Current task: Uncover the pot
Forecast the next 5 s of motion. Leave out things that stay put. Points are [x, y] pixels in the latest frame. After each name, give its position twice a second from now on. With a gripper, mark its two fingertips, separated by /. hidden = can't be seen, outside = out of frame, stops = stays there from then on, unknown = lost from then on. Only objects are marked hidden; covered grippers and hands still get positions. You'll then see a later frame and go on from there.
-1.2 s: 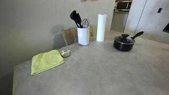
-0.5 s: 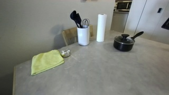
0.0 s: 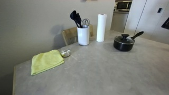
gripper: [164, 28]/[168, 28] [164, 28]/[159, 26] [142, 41]/[136, 37] [136, 37]/[133, 32] [132, 30]/[131, 25] [128, 27]/[128, 22] [125, 28]/[125, 23] [122, 30]/[122, 26] [124, 34]/[124, 31] [125, 36]/[124, 33] [124, 36]/[124, 33]

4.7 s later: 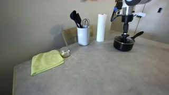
glass lid with black knob: [124, 39] [123, 37] [121, 36] [120, 35] [120, 49] [122, 61] [126, 71] [124, 71] [116, 68] stops
gripper: [125, 37]/[124, 34] [123, 35]/[123, 32] [121, 32]/[122, 30] [120, 31]/[120, 29] [118, 44]/[121, 42] [119, 57]/[124, 55] [122, 65]/[129, 64] [120, 65]/[126, 65] [114, 63]/[119, 62] [113, 61]/[120, 59] [115, 54]/[126, 48]

